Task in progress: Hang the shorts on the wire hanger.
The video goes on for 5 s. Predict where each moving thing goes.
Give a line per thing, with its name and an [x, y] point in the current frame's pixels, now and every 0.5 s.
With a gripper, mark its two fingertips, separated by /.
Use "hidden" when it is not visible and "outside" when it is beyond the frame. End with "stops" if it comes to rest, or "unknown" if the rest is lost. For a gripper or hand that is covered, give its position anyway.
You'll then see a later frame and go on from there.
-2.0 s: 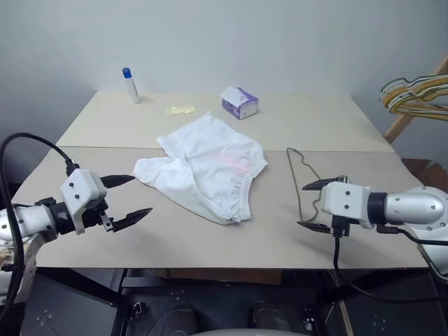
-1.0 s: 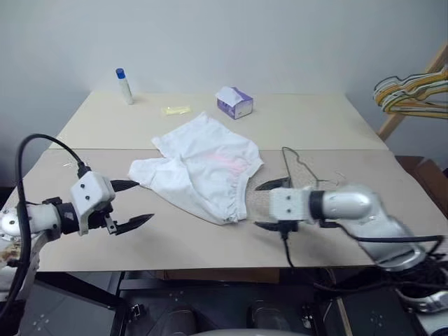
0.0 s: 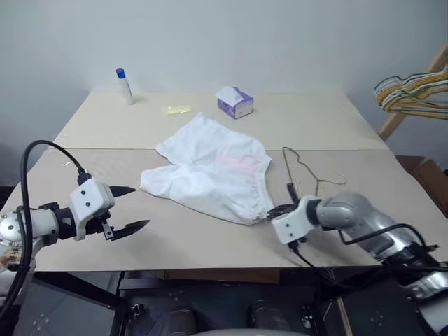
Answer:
white shorts: [212, 170] [211, 176] [206, 178] [199, 177] [195, 178] [191, 178] [190, 178] [199, 177] [201, 177] [197, 178] [192, 178]
green wire hanger: [305, 181] [297, 179] [293, 178] [285, 176] [279, 175] [274, 174] [272, 173] [283, 176] [287, 177] [283, 176] [276, 174]
left gripper: [137, 190]/[150, 220] [150, 171]/[160, 202] [165, 145]/[171, 172] [180, 160]/[184, 184] [169, 169]/[173, 187] [155, 178]/[158, 186] [138, 205]/[140, 208] [119, 251]/[122, 254] [152, 190]/[155, 204] [173, 168]/[173, 187] [179, 174]/[176, 190]
right gripper: [267, 212]/[267, 217] [267, 223]/[270, 229] [273, 207]/[280, 238] [265, 196]/[264, 228] [265, 196]/[263, 228] [265, 194]/[262, 226] [265, 192]/[262, 224] [264, 192]/[260, 223] [262, 189]/[258, 220] [262, 189]/[257, 221] [263, 193]/[256, 223]

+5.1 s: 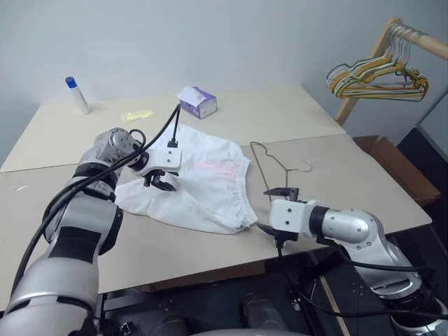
white shorts: [192, 178] [189, 178] [187, 182] [186, 187] [186, 192] [187, 194] [181, 195] [174, 197] stops
green wire hanger: [274, 174] [270, 173] [276, 174] [282, 176] [287, 178] [288, 178] [283, 176] [275, 174] [273, 174] [271, 168] [274, 119]
left gripper: [179, 175]/[176, 190] [174, 182]/[174, 186] [155, 208]/[156, 212] [136, 243]/[138, 248] [134, 255]/[132, 269] [139, 211]/[135, 251] [178, 167]/[183, 207] [184, 173]/[187, 211] [185, 178]/[188, 216] [193, 172]/[199, 203] [227, 146]/[234, 146]
right gripper: [263, 193]/[256, 224] [262, 192]/[255, 223] [260, 190]/[254, 221] [257, 189]/[251, 219] [257, 190]/[251, 220] [279, 180]/[265, 207] [281, 182]/[263, 191] [277, 191]/[266, 196] [270, 194]/[266, 196] [276, 190]/[273, 192] [285, 160]/[281, 162]

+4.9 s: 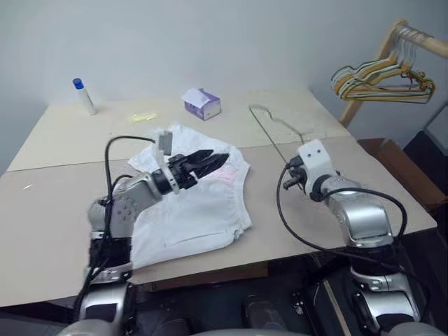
white shorts: [176, 198] [173, 198] [173, 199] [172, 199] [175, 198] [178, 196] [178, 196] [178, 196] [177, 197] [181, 195] [184, 194]
green wire hanger: [287, 139] [260, 119] [242, 119] [225, 119] [206, 106] [185, 92] [184, 95] [197, 82] [218, 58] [257, 118] [287, 175]
left gripper: [214, 150]/[230, 154] [223, 136]/[228, 136] [217, 124]/[222, 124] [212, 111]/[215, 112] [190, 101]/[193, 102] [166, 90]/[169, 91] [164, 93]/[167, 94] [170, 106]/[174, 113] [180, 126]/[186, 141] [177, 154]/[185, 174] [186, 179]/[191, 206]
right gripper: [294, 169]/[290, 171] [274, 159]/[267, 166] [260, 158]/[249, 170] [246, 157]/[231, 175] [239, 160]/[226, 181] [227, 170]/[221, 188] [221, 177]/[217, 191] [222, 172]/[219, 179] [225, 158]/[223, 161] [264, 193]/[262, 196] [298, 230]/[296, 232]

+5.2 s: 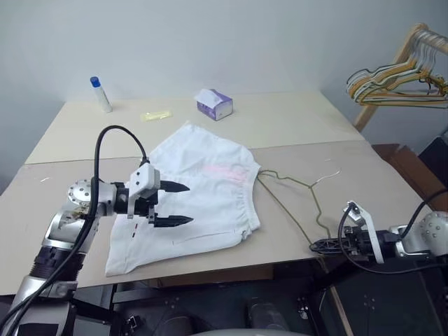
white shorts: [186, 193] [188, 193] [190, 193] [192, 192] [198, 192] [187, 199] [184, 205] [181, 207] [179, 207] [178, 205] [176, 202]
green wire hanger: [299, 198] [289, 191] [280, 184] [274, 176] [256, 158] [231, 155] [220, 157] [219, 158] [216, 156] [209, 149] [209, 139]
left gripper: [190, 189]/[194, 219] [189, 191]/[193, 220] [189, 192]/[193, 220] [190, 192]/[194, 220] [187, 164]/[194, 194] [180, 94]/[188, 130] [189, 125]/[188, 154] [185, 147]/[189, 157] [184, 145]/[187, 154] [177, 139]/[181, 148] [176, 130]/[180, 138]
right gripper: [311, 244]/[309, 247] [305, 237]/[303, 240] [299, 228]/[297, 231] [292, 215]/[290, 218] [278, 200]/[276, 202] [270, 186]/[268, 189] [267, 186]/[264, 189] [267, 186]/[265, 189] [273, 175]/[268, 181] [306, 133]/[293, 148] [275, 161]/[267, 170]

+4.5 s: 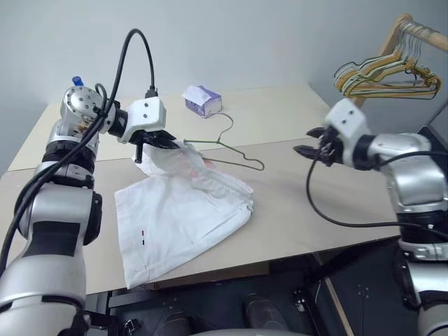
white shorts: [178, 205] [176, 202] [175, 198] [183, 195] [199, 192] [214, 188] [224, 180] [229, 179] [229, 182] [229, 182] [237, 181]
green wire hanger: [209, 149] [209, 139] [209, 128] [210, 129] [211, 134] [212, 139] [216, 134] [217, 132] [218, 136] [218, 136] [232, 134]
left gripper: [177, 139]/[181, 148] [176, 130]/[180, 138] [175, 120]/[179, 129] [174, 121]/[178, 130] [174, 125]/[178, 134] [174, 129]/[178, 138] [178, 125]/[182, 134] [179, 124]/[183, 134] [179, 127]/[184, 136] [183, 123]/[186, 137] [190, 109]/[192, 134]
right gripper: [306, 133]/[293, 148] [275, 161]/[267, 170] [244, 189]/[240, 193] [249, 184]/[247, 186] [265, 167]/[263, 170] [282, 150]/[280, 153] [272, 132]/[269, 135] [265, 129]/[259, 141] [262, 134]/[254, 152] [259, 142]/[251, 154] [269, 144]/[262, 151]

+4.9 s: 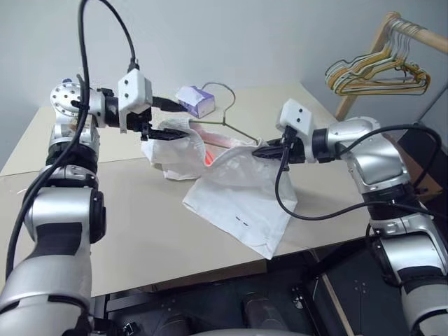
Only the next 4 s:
white shorts: [229, 182] [269, 175] [310, 169] [356, 163] [369, 173] [382, 182] [387, 185] [390, 186] [410, 197]
green wire hanger: [218, 134] [290, 135] [363, 135] [426, 133] hidden hidden hidden hidden hidden
left gripper: [188, 110]/[190, 134] [196, 103]/[201, 134] [203, 96]/[212, 133] [207, 93]/[218, 132] [210, 97]/[221, 136] [213, 101]/[223, 139] [213, 101]/[223, 139] [199, 105]/[211, 139] [156, 138]/[175, 165]
right gripper: [259, 146]/[251, 153] [311, 137]/[306, 142] [364, 127]/[360, 131] [411, 115]/[407, 118] outside outside outside [423, 57]/[395, 67] [302, 99]/[270, 125]

